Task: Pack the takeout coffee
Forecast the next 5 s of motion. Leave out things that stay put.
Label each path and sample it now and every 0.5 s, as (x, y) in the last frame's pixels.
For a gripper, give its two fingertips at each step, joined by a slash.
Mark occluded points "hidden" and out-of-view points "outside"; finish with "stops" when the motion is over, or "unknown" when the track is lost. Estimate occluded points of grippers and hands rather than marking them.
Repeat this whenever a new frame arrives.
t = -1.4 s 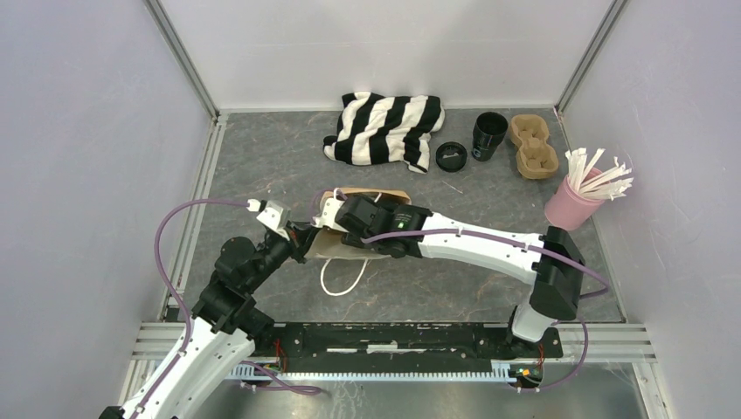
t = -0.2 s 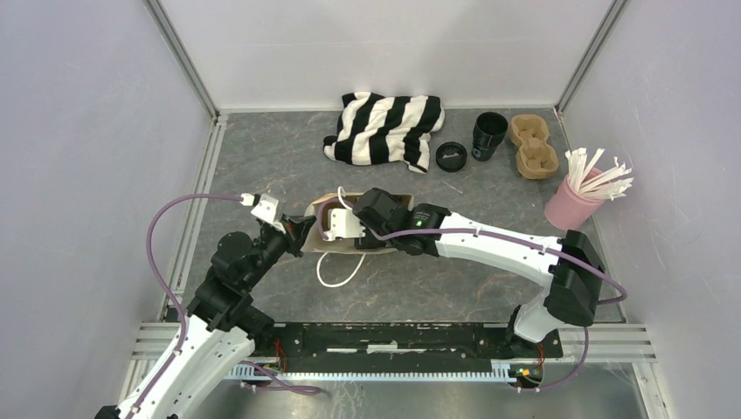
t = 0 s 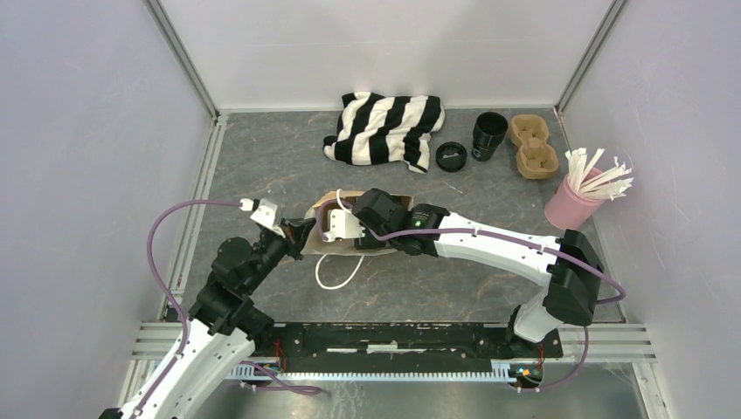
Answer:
robot's left gripper: (314, 218)/(314, 218) (318, 219)/(318, 219) (323, 222)/(323, 222) (324, 222)/(324, 222) (324, 222)/(324, 222) (325, 222)/(325, 222) (327, 201)/(327, 201) (325, 195)/(325, 195) (314, 196)/(314, 196) stops
robot's right gripper: (383, 227)/(383, 202) (387, 228)/(386, 204) (391, 224)/(390, 200) (391, 223)/(392, 199) (390, 227)/(390, 204) (383, 222)/(385, 199) (381, 225)/(384, 200) (376, 238)/(379, 214) (365, 245)/(370, 222) (362, 246)/(370, 217) (368, 247)/(378, 216)

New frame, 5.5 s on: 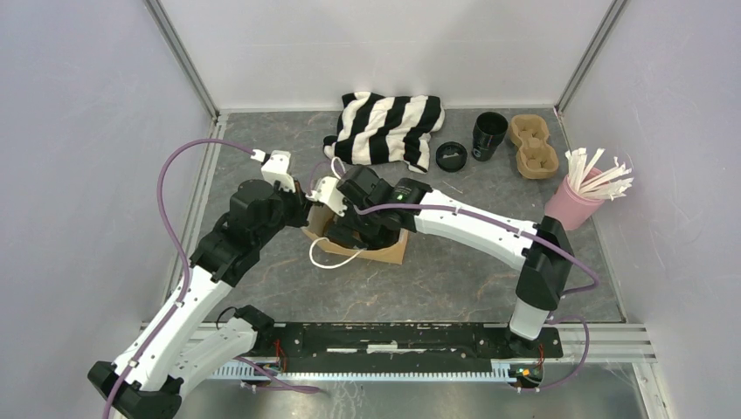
brown paper bag: (357, 220) (358, 219) (359, 219) (359, 217) (361, 210) (359, 204) stops
black lidded coffee cup: (380, 231) (381, 229) (382, 228) (382, 226) (379, 215) (373, 205) stops
robot's left gripper: (313, 197)/(313, 197) (313, 196)/(313, 196) (313, 195)/(313, 195) (313, 191)/(313, 191) (310, 188)/(317, 190) (298, 178)/(324, 182) (275, 161)/(312, 170) (277, 163)/(314, 172) (276, 165)/(313, 173) (273, 164)/(311, 172) (262, 161)/(301, 170)
robot's right gripper: (352, 242)/(365, 210) (350, 231)/(366, 198) (353, 228)/(371, 190) (359, 212)/(380, 176) (418, 157)/(458, 137) (509, 134)/(545, 135) (590, 144)/(610, 148) (588, 151)/(607, 155) (592, 150)/(609, 155) (599, 152)/(601, 152) (614, 145)/(614, 145)

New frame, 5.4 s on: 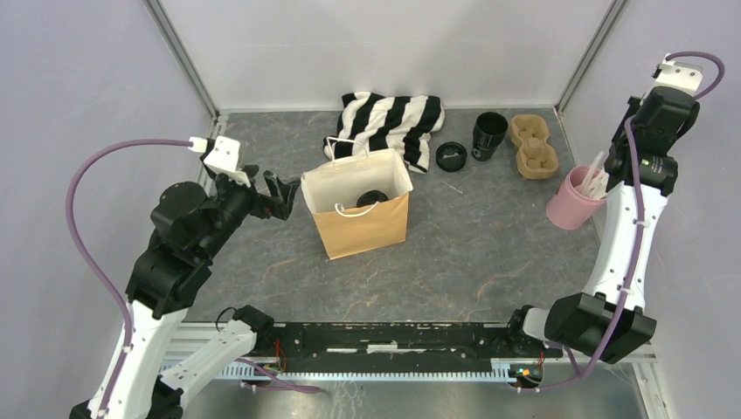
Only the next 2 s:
white wrapped straw: (588, 177) (601, 158) (486, 64) (370, 141) (338, 184)
robot's left gripper: (262, 165)/(300, 177) (264, 152)/(302, 164) (256, 156)/(286, 151) (238, 166)/(263, 157) (238, 163)/(264, 155)
robot's right gripper: (641, 128)/(641, 128) (649, 98)/(649, 98) (537, 26)/(537, 26) (401, 98)/(401, 98) (342, 151)/(342, 151)

